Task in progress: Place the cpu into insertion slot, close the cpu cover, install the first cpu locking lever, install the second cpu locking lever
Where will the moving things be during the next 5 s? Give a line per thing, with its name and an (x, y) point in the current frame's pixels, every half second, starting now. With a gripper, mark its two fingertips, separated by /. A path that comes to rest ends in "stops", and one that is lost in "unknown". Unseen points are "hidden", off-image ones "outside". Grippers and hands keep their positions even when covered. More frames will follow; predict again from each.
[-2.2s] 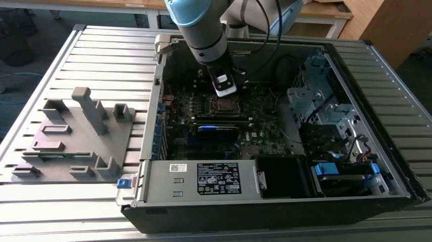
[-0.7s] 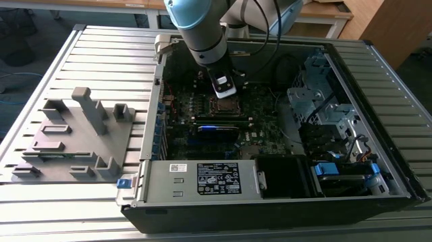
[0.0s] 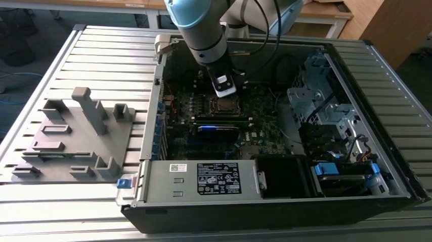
gripper: (229, 92)/(228, 92) (229, 92)/(228, 92) (229, 91)/(229, 91) (229, 91)/(229, 91) (230, 89)/(229, 89) (230, 86)/(230, 86) (231, 82)/(230, 82) (231, 78)/(230, 78) (231, 76)/(230, 76) stops

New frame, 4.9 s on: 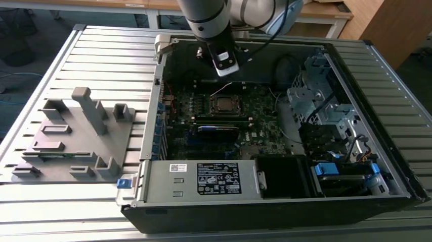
gripper: (230, 74)/(229, 74) (230, 77)/(230, 77) (230, 80)/(230, 80) (230, 82)/(230, 82) (230, 83)/(230, 83) (230, 84)/(229, 84) (230, 86)/(229, 86) stops

